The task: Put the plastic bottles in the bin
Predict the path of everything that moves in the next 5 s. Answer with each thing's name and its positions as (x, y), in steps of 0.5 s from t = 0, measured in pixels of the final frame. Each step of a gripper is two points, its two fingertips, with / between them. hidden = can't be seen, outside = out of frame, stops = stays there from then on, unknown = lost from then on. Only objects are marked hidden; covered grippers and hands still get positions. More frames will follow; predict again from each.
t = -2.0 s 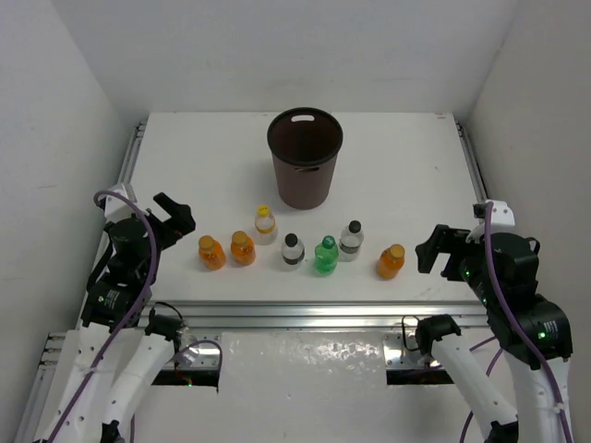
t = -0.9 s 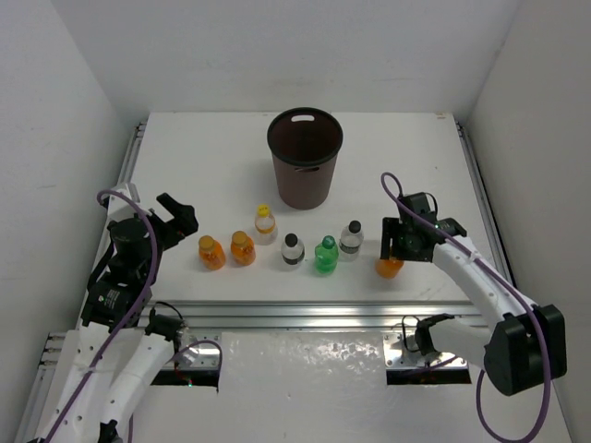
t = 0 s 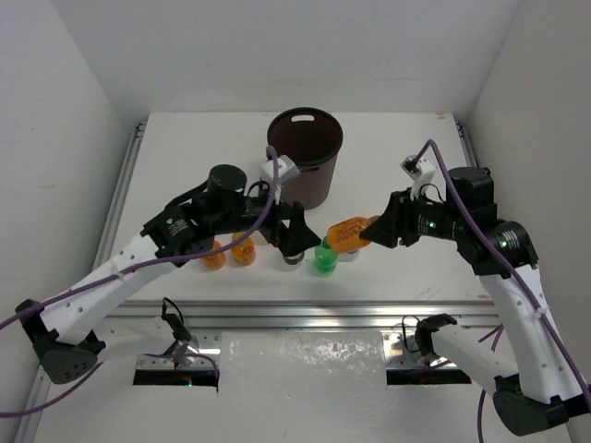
orange juice bottle: (353, 234) (335, 242) (338, 206) (312, 106) (304, 146) (306, 162) (301, 162) hidden (302, 164) hidden (305, 164)
clear bottle with black cap: (351, 241) (351, 241) (351, 241) (351, 241) (351, 241) (351, 241) (353, 238) (364, 228) (352, 225) hidden (300, 109)
robot's left gripper: (299, 215)/(319, 238) (329, 250)/(336, 280) (339, 230)/(352, 247) (297, 102)/(319, 103) (285, 121)/(317, 123) (267, 136)/(301, 138) (254, 194)/(283, 201) (313, 217)/(338, 237) (347, 211)/(365, 244) (341, 192)/(353, 203) (289, 89)/(307, 89)
robot's right gripper: (364, 233)/(373, 229) (351, 241)/(353, 236) (349, 235)/(362, 222) (372, 216)/(401, 213) (365, 222)/(394, 220) (342, 230)/(370, 225) (348, 225)/(359, 223) (363, 214)/(372, 212) (354, 208)/(361, 205) (363, 204)/(395, 197) (391, 220)/(427, 218)

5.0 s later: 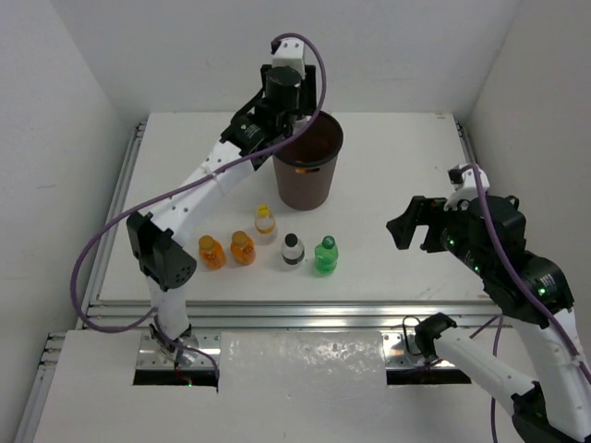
green bottle: (326, 255) (326, 255) (326, 255) (327, 255) (332, 239) (328, 243) (323, 201) (302, 95) (308, 159) hidden hidden
robot's left gripper: (287, 88)/(308, 88) (271, 97)/(309, 96) (223, 176)/(259, 176) (236, 193)/(269, 196) (288, 199)/(315, 219) (329, 218)/(342, 248) (323, 195)/(331, 203) (298, 78)/(309, 79) (255, 101)/(290, 96) (185, 218)/(217, 199) (186, 252)/(214, 234)
robot's right gripper: (390, 222)/(425, 220) (333, 240)/(359, 232) (323, 240)/(339, 233) (325, 239)/(331, 236) (343, 210)/(350, 208) (339, 225)/(343, 222) (354, 214)/(382, 203) (385, 209)/(420, 202) (381, 221)/(416, 213) (374, 235)/(407, 225) (371, 246)/(402, 236)

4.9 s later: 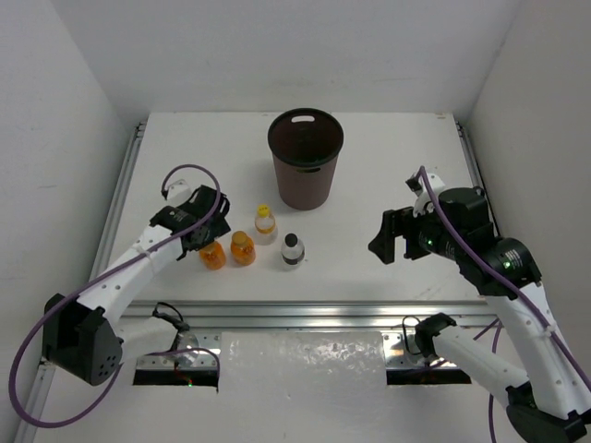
orange juice bottle: (211, 253) (210, 254) (202, 235) (238, 217) (258, 212) (262, 208) (281, 148) (296, 128) (303, 148) stops
robot's left gripper: (187, 248)/(216, 231) (196, 253)/(213, 242) (189, 233)/(199, 227) (220, 202)/(230, 199) (245, 199)/(252, 199) (241, 192)/(260, 186) (177, 198)/(200, 172) (215, 216)/(246, 204) (235, 236)/(268, 229) (230, 242)/(257, 236) (231, 244)/(242, 241)
robot's right gripper: (371, 245)/(402, 235) (370, 247)/(400, 236) (353, 245)/(378, 234) (280, 235)/(293, 206) (260, 242)/(266, 214) (263, 234)/(269, 211) (285, 143)/(305, 131) (292, 134)/(323, 121) (328, 163)/(362, 150) (320, 204)/(349, 187) (314, 215)/(340, 195)

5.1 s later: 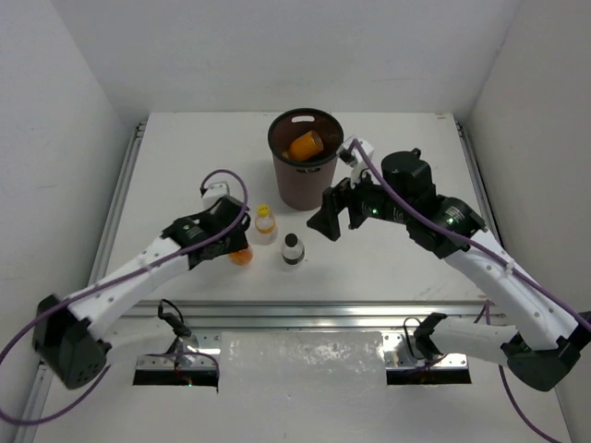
orange juice bottle: (238, 248) (276, 249) (284, 236) (303, 154) (294, 143) (290, 149) stops
clear bottle with black cap: (293, 251) (293, 251) (293, 251) (293, 251) (293, 251) (293, 251) (293, 251) (288, 246) (299, 171) (315, 132) (318, 156)
robot's left gripper: (229, 243)/(241, 240) (253, 238)/(263, 239) (240, 223)/(268, 222) (197, 212)/(227, 196) (220, 235)/(251, 225) (188, 224)/(223, 212) (184, 227)/(218, 214) (185, 228)/(219, 216) (189, 229)/(224, 218) (213, 228)/(246, 224) (252, 222)/(284, 222)
robot's right gripper: (308, 222)/(331, 200) (257, 263)/(268, 228) (259, 245)/(268, 222) (291, 125)/(312, 111) (285, 127)/(316, 113) (294, 214)/(324, 198) (283, 245)/(308, 230) (284, 250)/(290, 246) (303, 161)/(313, 156) (305, 118)/(337, 110) (323, 124)/(359, 116)

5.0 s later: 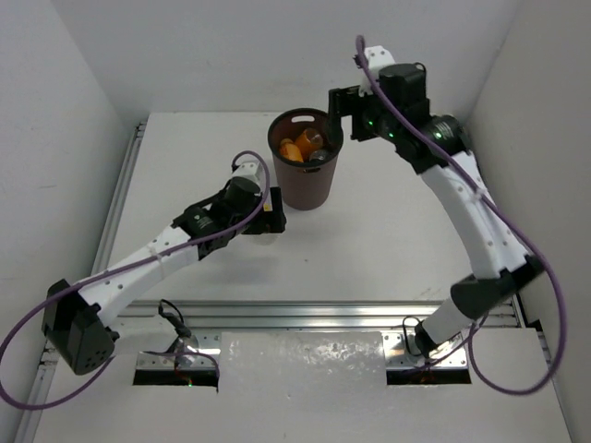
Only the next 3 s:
clear bottle with yellow cap: (265, 224) (266, 224) (260, 218) (259, 119) (298, 129) (306, 146) (306, 146)
robot's left gripper: (253, 220)/(285, 220) (254, 218)/(285, 218) (255, 218)/(266, 217) (244, 115)/(256, 112) (276, 132)/(310, 127) (179, 138)/(217, 124) (138, 229)/(175, 214)
robot's right gripper: (326, 125)/(362, 117) (336, 190)/(365, 179) (343, 216)/(368, 200) (357, 220)/(385, 206) (369, 221)/(400, 207) (397, 227)/(435, 220) (426, 251)/(467, 249)

